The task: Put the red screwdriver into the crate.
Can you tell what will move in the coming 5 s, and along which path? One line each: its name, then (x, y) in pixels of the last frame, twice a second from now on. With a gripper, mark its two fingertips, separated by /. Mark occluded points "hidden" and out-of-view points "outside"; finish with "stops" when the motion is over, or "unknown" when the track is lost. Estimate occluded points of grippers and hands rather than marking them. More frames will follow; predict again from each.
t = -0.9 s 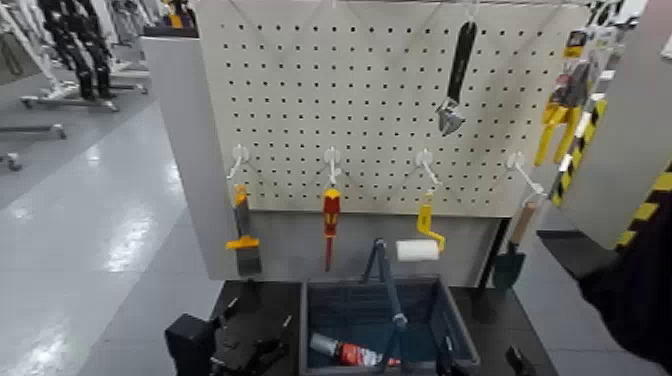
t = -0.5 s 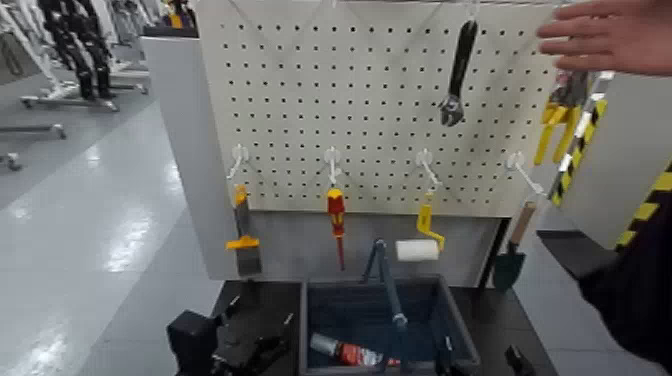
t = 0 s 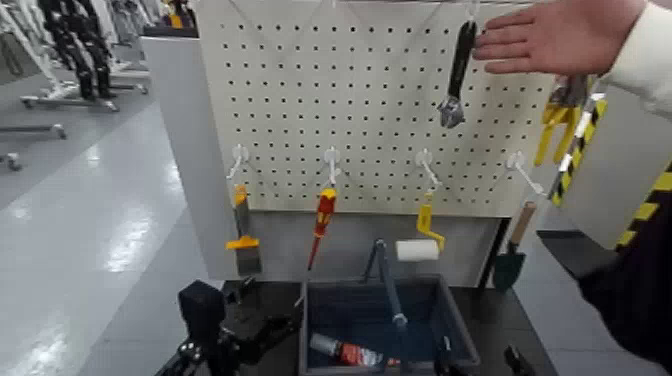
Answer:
red and yellow screwdriver: (322, 223) (328, 223) (331, 223) (329, 223) (326, 223) (329, 223) (334, 223) (339, 224) (340, 221) (338, 224) (333, 239)
robot's left gripper: (254, 286)/(302, 305) (270, 260)/(312, 283) (289, 239)/(326, 265) (299, 228)/(332, 254) (309, 214)/(341, 241) (322, 208)/(352, 235) (340, 209)/(357, 224) (346, 216)/(351, 220) (346, 212)/(351, 216) (345, 214)/(350, 218) (340, 231)/(346, 234)

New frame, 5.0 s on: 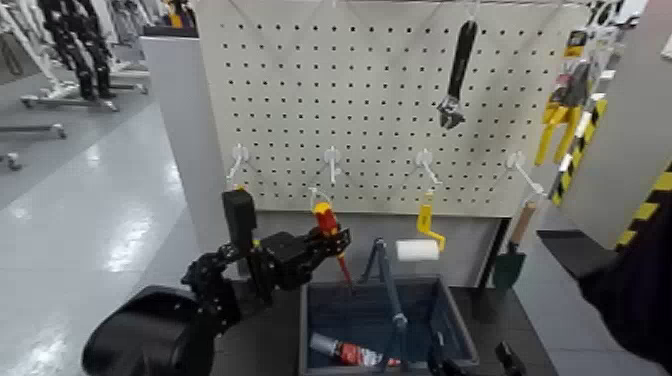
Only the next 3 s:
red and yellow screwdriver: (333, 239) (337, 268) (340, 293) (339, 305) (332, 310) (326, 313) (322, 313)
robot's left gripper: (340, 231)/(346, 234) (342, 255)/(347, 257) (351, 287)/(356, 287) (339, 290)/(358, 289) (310, 264)/(344, 266) (276, 247)/(322, 259) (239, 269)/(293, 283)

